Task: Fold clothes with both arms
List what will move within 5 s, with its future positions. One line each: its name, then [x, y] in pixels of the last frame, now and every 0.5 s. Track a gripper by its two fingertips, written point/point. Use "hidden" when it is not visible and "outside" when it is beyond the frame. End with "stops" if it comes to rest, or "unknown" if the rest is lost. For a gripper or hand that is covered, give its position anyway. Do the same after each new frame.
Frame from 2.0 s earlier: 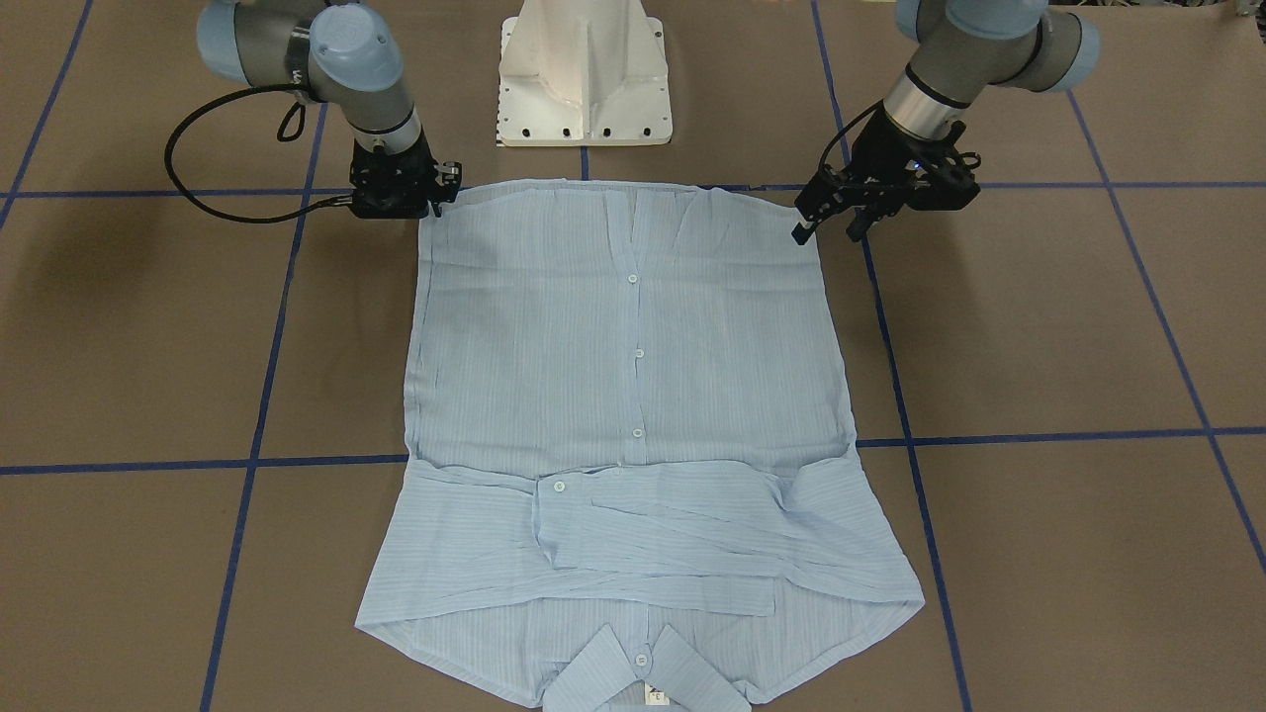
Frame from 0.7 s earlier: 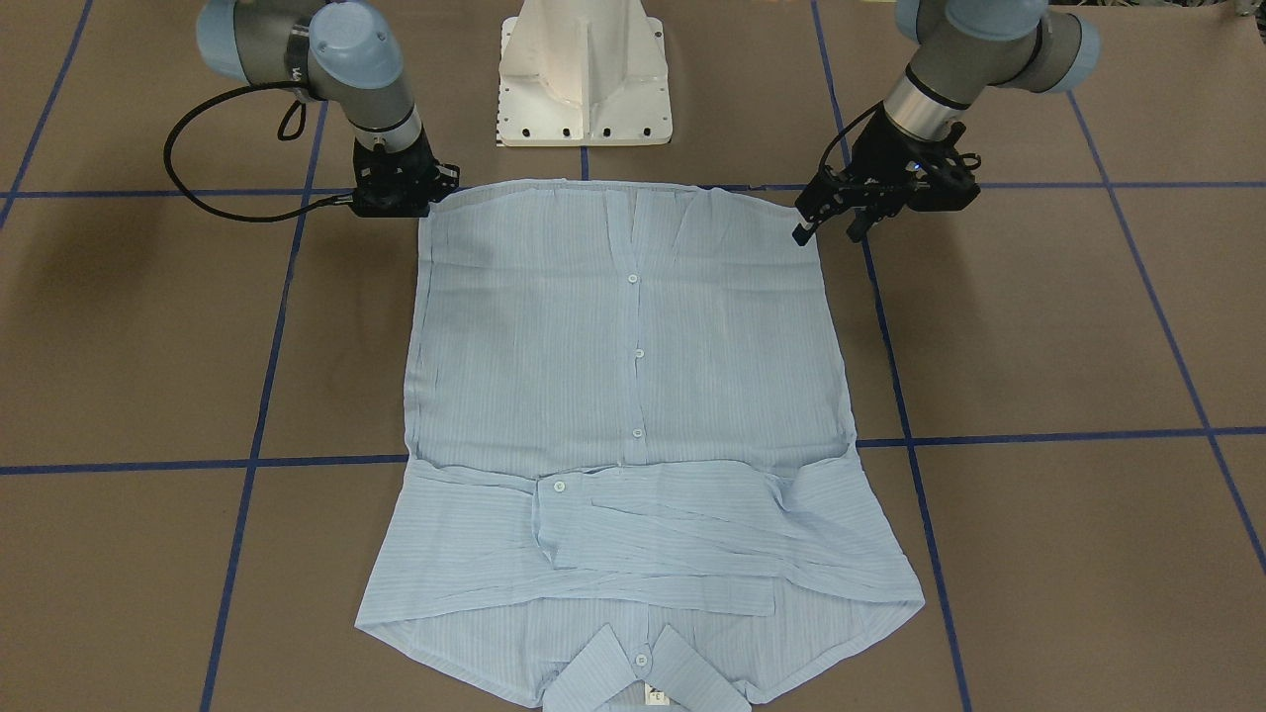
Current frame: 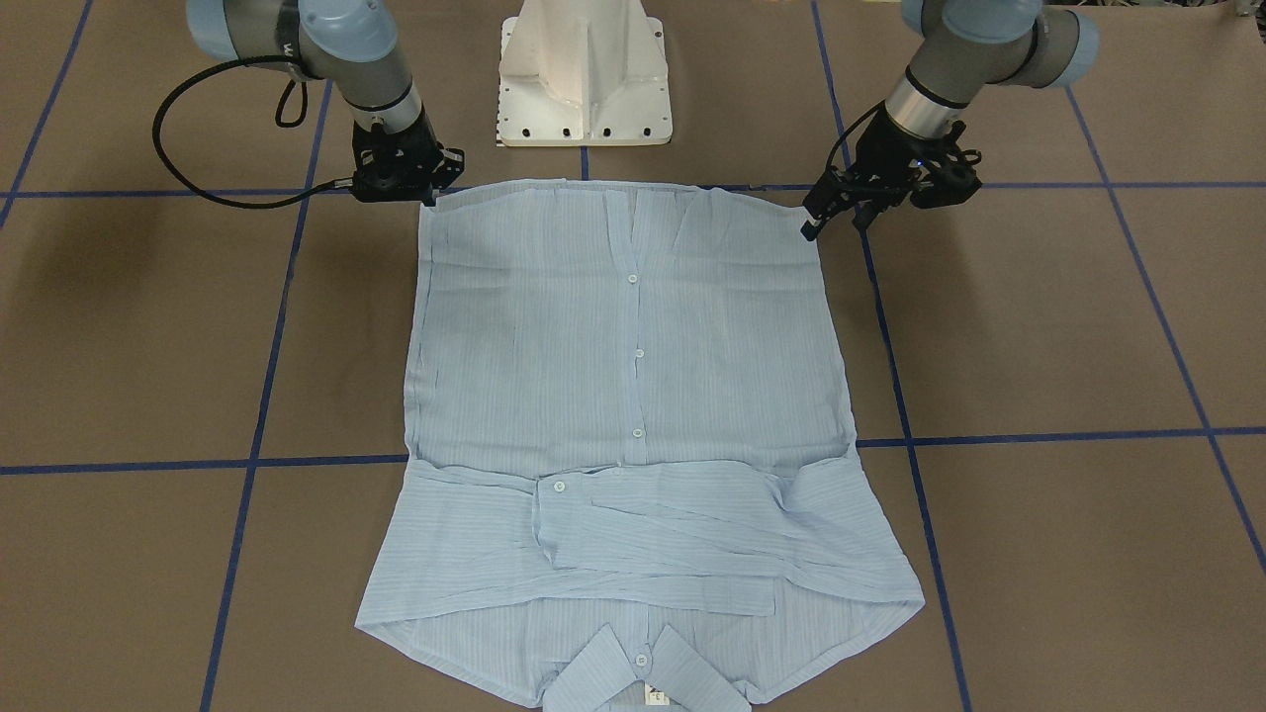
robot's left gripper: [845, 227]/[798, 235] [832, 219]/[786, 227] [832, 219]/[786, 227] [831, 219]/[785, 227] [831, 219]/[785, 227] [831, 219]/[785, 227] [831, 219]/[785, 227] [831, 219]/[785, 227] [831, 217]/[785, 226] [807, 203]/[760, 217] [793, 204]/[746, 220]
robot's right gripper: [431, 203]/[431, 203] [429, 218]/[416, 218] [446, 216]/[393, 216] [448, 214]/[386, 214] [447, 213]/[395, 213] [440, 213]/[405, 213] [433, 210]/[417, 210] [432, 206]/[425, 206] [431, 209]/[431, 209] stops

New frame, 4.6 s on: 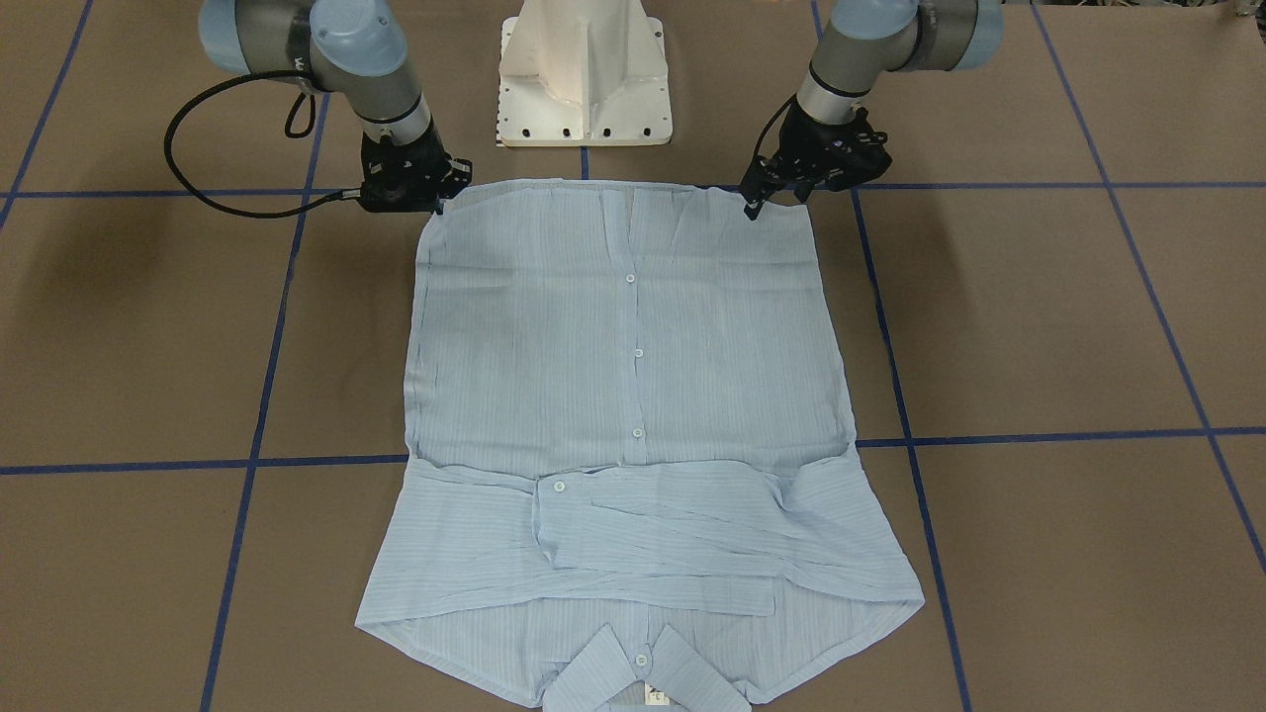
robot's left gripper: [796, 202]/[750, 218] [800, 207]/[751, 222] [822, 214]/[770, 224] [814, 217]/[771, 225] [807, 221]/[778, 226] [792, 223]/[792, 223] [797, 201]/[797, 201] [818, 193]/[818, 193] [831, 203]/[831, 203] stops
robot's right gripper: [439, 210]/[439, 210] [438, 210]/[438, 210] [439, 210]/[439, 210] [438, 211]/[438, 211] [437, 212]/[437, 212] [438, 212]/[437, 212] [440, 204]/[440, 204] [428, 208]/[428, 208] [416, 216]/[416, 216] [402, 223]/[402, 223] [399, 227]/[399, 227]

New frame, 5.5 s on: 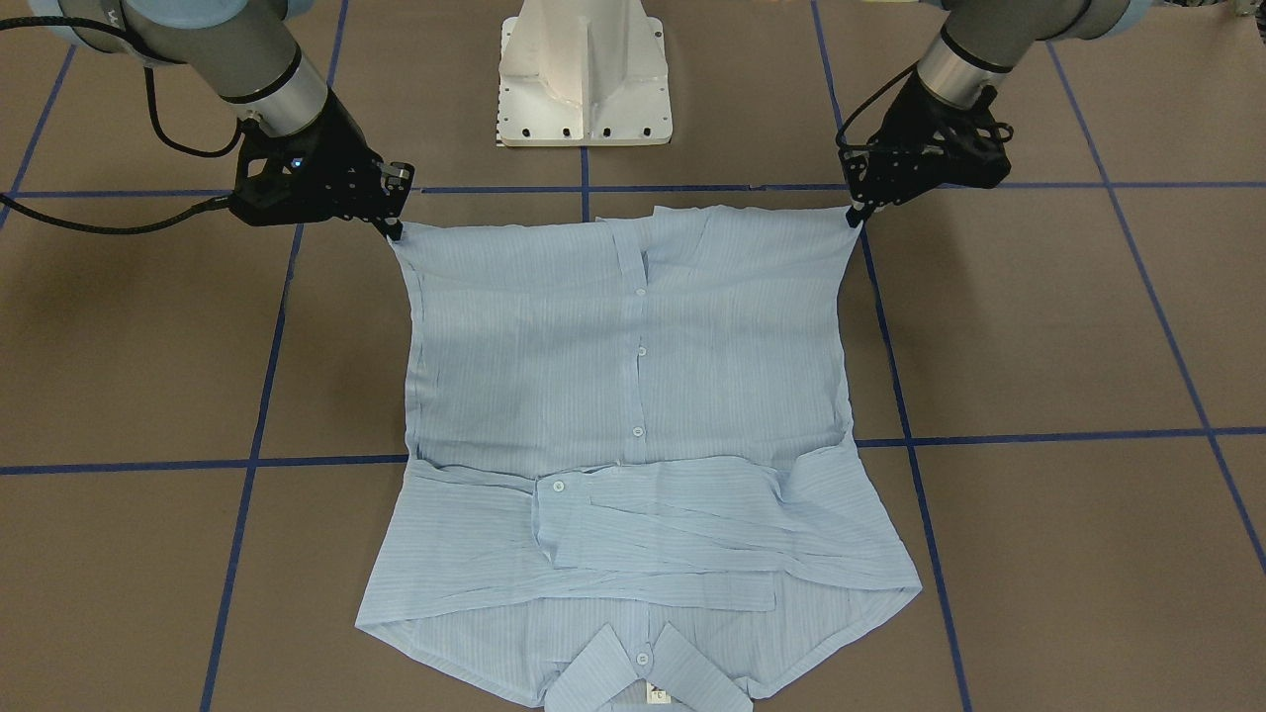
light blue shirt: [635, 455] [638, 495] [641, 533] [639, 542] stops
robot's left gripper: [859, 254]/[859, 254] [887, 351]/[887, 351] [913, 444]/[912, 444] [925, 544]/[925, 544] [931, 589]/[930, 589] [893, 586]/[893, 586] [894, 586]/[892, 587] [940, 579]/[891, 589] [965, 537]/[899, 544] [963, 530]/[898, 536] [962, 528]/[897, 533]
robot's right gripper: [397, 248]/[396, 248] [379, 314]/[378, 314] [380, 431]/[380, 431] [396, 516]/[396, 516] [383, 553]/[382, 553] [358, 570]/[357, 570] [376, 569]/[373, 568] [407, 566]/[344, 556] [425, 490]/[353, 484] [450, 443]/[386, 440] [434, 439]/[401, 437]

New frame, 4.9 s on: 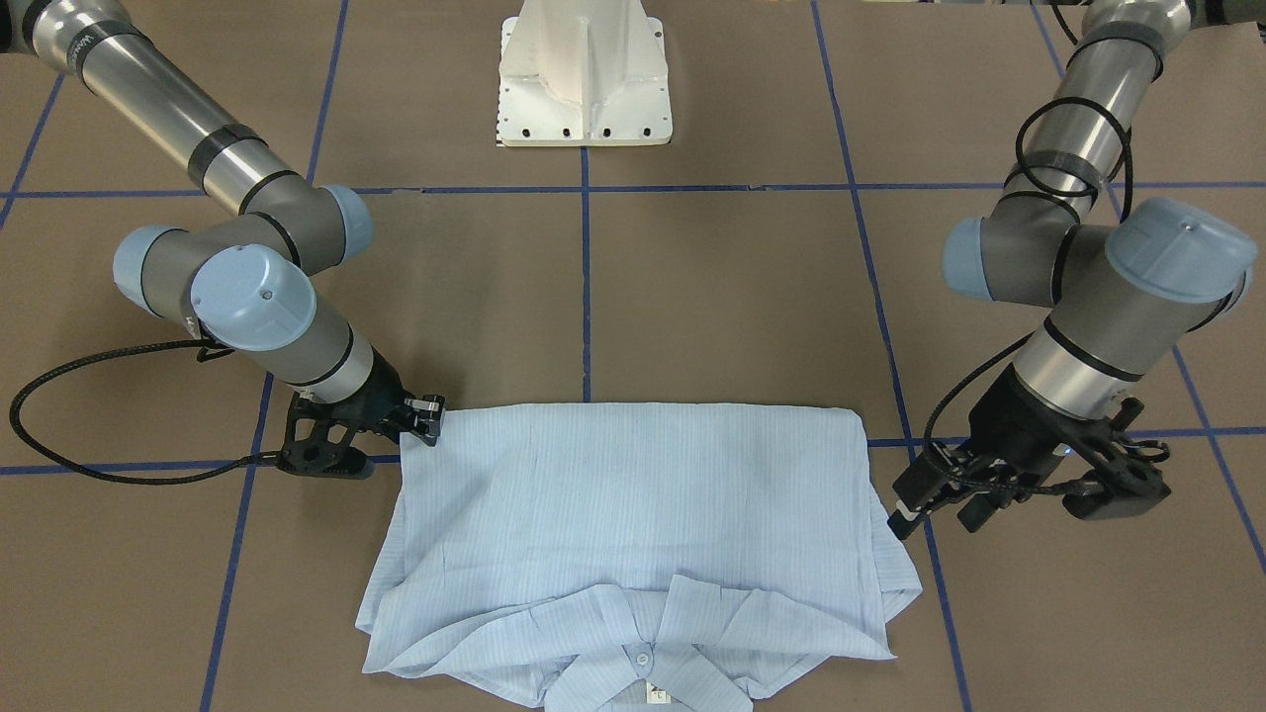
light blue shirt: [637, 548] [627, 544] [594, 514] [519, 438] [479, 366] [452, 295] stops
robot's left gripper: [962, 528]/[897, 534] [963, 527]/[898, 533] [965, 523]/[900, 528] [966, 512]/[903, 518] [959, 496]/[897, 500] [954, 469]/[894, 470] [896, 405]/[839, 400] [755, 325]/[699, 327] [701, 308]/[649, 314] [688, 314]/[643, 320] [678, 308]/[638, 313]
robot's right gripper: [441, 438]/[397, 436] [413, 433]/[412, 433] [382, 379]/[382, 379] [340, 276]/[340, 276] [347, 129]/[346, 130] [384, 54]/[373, 58] [426, 70]/[373, 93] [417, 120]/[356, 146] [413, 139]/[350, 164] stops

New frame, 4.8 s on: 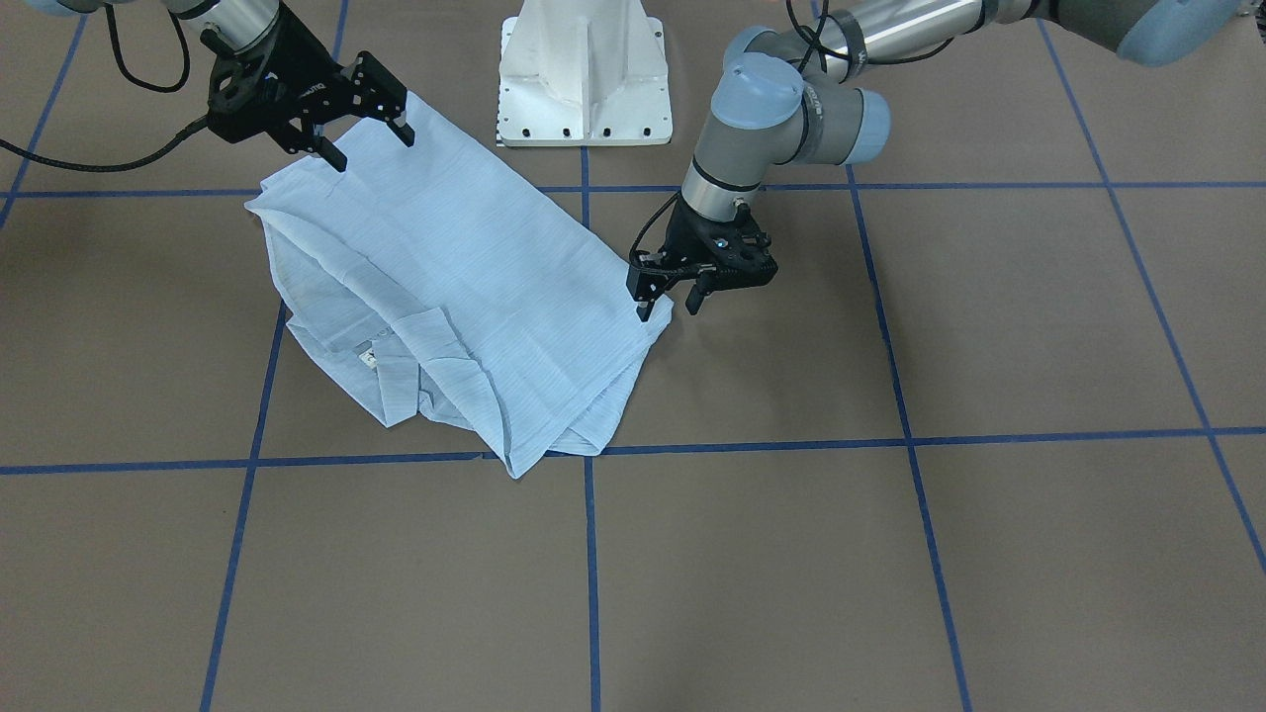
light blue shirt: [449, 287] [449, 287] [449, 287] [456, 291] [481, 306] [507, 324] [533, 364] [558, 405] [568, 419] stops
robot's left gripper: [682, 309]/[638, 314] [672, 309]/[637, 312] [673, 311]/[638, 314] [670, 313]/[639, 316] [663, 326]/[661, 326] [707, 406]/[706, 406] [713, 537]/[712, 537] [705, 594]/[702, 594] [751, 559]/[682, 558] [808, 446]/[735, 442] [823, 400]/[752, 394]
robot's right gripper: [410, 147]/[347, 170] [409, 149]/[346, 172] [408, 151]/[345, 174] [408, 152]/[346, 175] [408, 156]/[346, 178] [408, 158]/[345, 179] [405, 167]/[342, 187] [400, 186]/[335, 205] [418, 213]/[354, 229] [471, 241]/[406, 254] [502, 241]/[437, 255]

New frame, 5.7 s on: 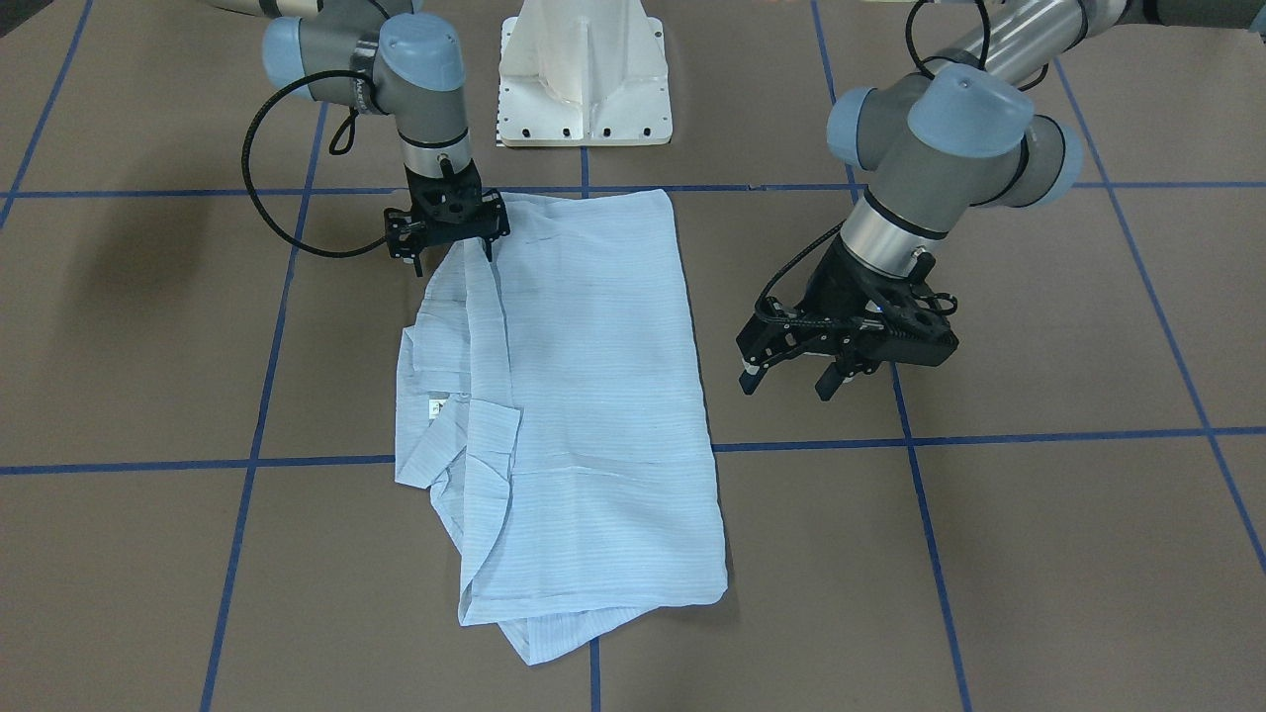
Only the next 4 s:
robot's left gripper: [817, 399]/[747, 392] [802, 393]/[733, 387] [790, 387]/[721, 382] [749, 356]/[684, 351] [697, 276]/[636, 279] [689, 228]/[633, 236] [680, 213]/[629, 220] stops
robot's right gripper: [486, 259]/[423, 272] [437, 287]/[372, 302] [387, 311]/[315, 328] [406, 291]/[333, 312] [417, 265]/[344, 287] [421, 258]/[347, 280] [427, 252]/[354, 275] stops

